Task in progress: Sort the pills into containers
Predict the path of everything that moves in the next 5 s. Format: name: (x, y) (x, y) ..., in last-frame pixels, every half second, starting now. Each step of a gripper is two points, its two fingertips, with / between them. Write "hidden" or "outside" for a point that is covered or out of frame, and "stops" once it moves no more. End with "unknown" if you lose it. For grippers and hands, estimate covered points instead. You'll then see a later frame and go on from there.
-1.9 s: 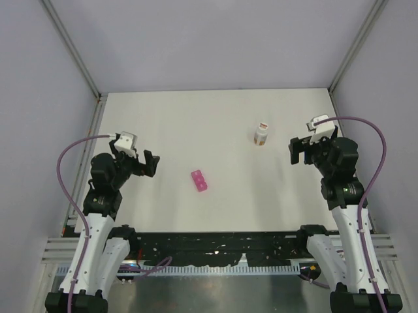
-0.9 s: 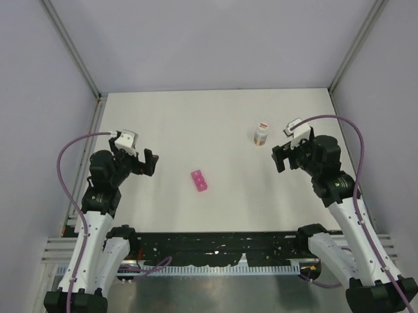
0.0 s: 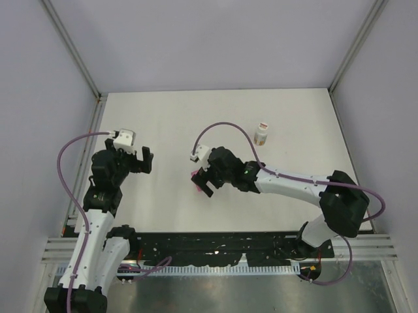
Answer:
pink pill organizer: (199, 181) (199, 181) hidden hidden (207, 179) (209, 182) stops
robot's left gripper: (128, 148)/(152, 153) (128, 148)/(152, 153) (128, 148)/(152, 153) (133, 148)/(155, 156) (164, 151)/(176, 172) (194, 162)/(196, 187) (205, 166)/(204, 189) (205, 172)/(204, 187) (205, 175)/(205, 186) (206, 175)/(207, 185) (206, 171)/(208, 187)
robot's right gripper: (201, 187)/(214, 169) (192, 190)/(205, 176) (196, 190)/(206, 181) (200, 188)/(207, 181) (209, 178)/(211, 168) (216, 191)/(216, 181) (216, 192)/(215, 181) (216, 191)/(215, 180) stops

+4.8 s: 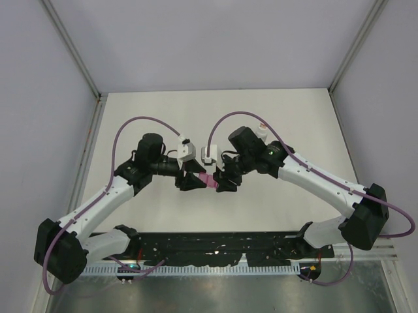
robot's left gripper: (206, 173)/(207, 186) (206, 168)/(208, 189) (204, 166)/(206, 183) (203, 162)/(207, 176) (202, 157)/(207, 171) (200, 153)/(207, 168) (201, 149)/(208, 164) (201, 150)/(208, 165) (201, 150)/(208, 165) (201, 151)/(208, 166) (198, 148)/(206, 166)

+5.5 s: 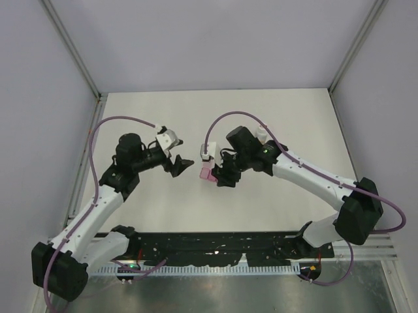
pink pill organizer: (212, 176) (217, 168) (219, 168) stops
robot's left gripper: (183, 142)/(194, 161) (176, 153)/(187, 172) (175, 154)/(187, 174) (176, 156)/(187, 175) (176, 157)/(187, 176) (176, 156)/(187, 176) (174, 153)/(187, 172) (173, 153)/(186, 172) (173, 152)/(187, 172) stops
robot's right gripper: (218, 184)/(219, 174) (222, 176)/(225, 167) (222, 174)/(225, 166) (223, 174)/(226, 166) (223, 177)/(228, 165) (225, 172)/(231, 157) (238, 148)/(251, 134) (257, 128)/(275, 120) (255, 137)/(271, 131) (255, 137)/(269, 133) (255, 137)/(266, 135)

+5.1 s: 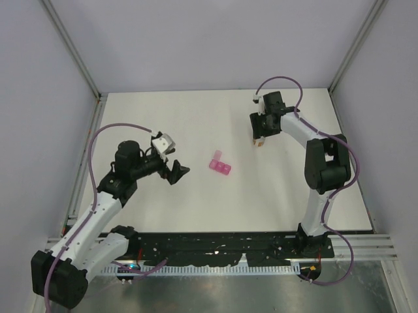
white pill bottle: (260, 135) (245, 130) (231, 128) (234, 128) (234, 129) (233, 132) (228, 138) (216, 151) (214, 161) (214, 167) (213, 170)
robot's left gripper: (176, 150)/(190, 168) (200, 121)/(217, 140) (214, 119)/(231, 139) (216, 120)/(232, 141) (223, 128)/(232, 140) (225, 130)/(233, 141) (222, 137)/(228, 150) (216, 155)/(217, 169) (216, 168)/(215, 182) (216, 173)/(214, 186) (217, 177)/(215, 189)
robot's right gripper: (255, 138)/(266, 135) (245, 116)/(256, 115) (228, 125)/(238, 125) (227, 127)/(234, 127) (226, 130)/(234, 131) (227, 131)/(235, 131) (232, 130)/(244, 125) (235, 151)/(240, 134) (224, 183)/(220, 156) (217, 181)/(215, 162) (216, 184)/(213, 163)

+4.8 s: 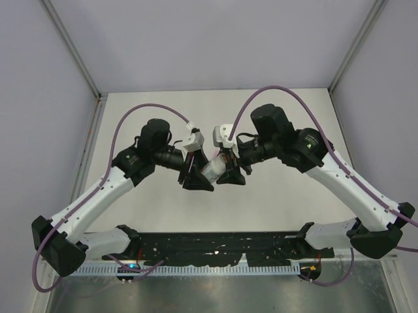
white pill bottle: (214, 169) (213, 171) (212, 171) (210, 163) (212, 145) (212, 143) (212, 144) (209, 149) (203, 157) (202, 163) (201, 168)
robot's left gripper: (217, 175)/(215, 187) (217, 178)/(215, 190) (216, 171)/(215, 189) (211, 155)/(215, 180) (209, 145)/(217, 169) (209, 144)/(216, 161) (209, 146)/(215, 160) (207, 149)/(212, 163) (201, 160)/(204, 174) (203, 175)/(203, 188) (202, 179)/(202, 192)
robot's right gripper: (216, 182)/(214, 162) (216, 182)/(213, 166) (214, 182)/(213, 166) (211, 173)/(213, 159) (212, 152)/(217, 142) (211, 151)/(216, 142) (211, 152)/(216, 143) (215, 158)/(223, 138) (227, 167)/(231, 140) (221, 175)/(219, 149) (217, 172)/(215, 151)

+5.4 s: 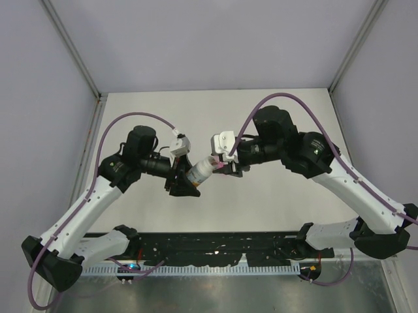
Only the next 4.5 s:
white pill bottle: (201, 172) (199, 173) (200, 176) (200, 179) (200, 180) (201, 181) (200, 180) (199, 179) (199, 171) (199, 162)
robot's left gripper: (202, 181)/(201, 193) (201, 182)/(200, 194) (201, 185)/(200, 198) (201, 186)/(200, 199) (201, 187)/(200, 201) (202, 188)/(201, 201) (201, 188)/(200, 201) (199, 186)/(199, 199) (199, 179)/(200, 192) (197, 165)/(201, 178)
robot's right gripper: (213, 171)/(211, 155) (214, 167)/(213, 162) (214, 160)/(214, 155) (210, 158)/(210, 149) (206, 156)/(206, 144) (203, 159)/(203, 147) (201, 163)/(201, 150) (210, 159)/(212, 140) (214, 163)/(215, 143) (215, 164)/(219, 141)

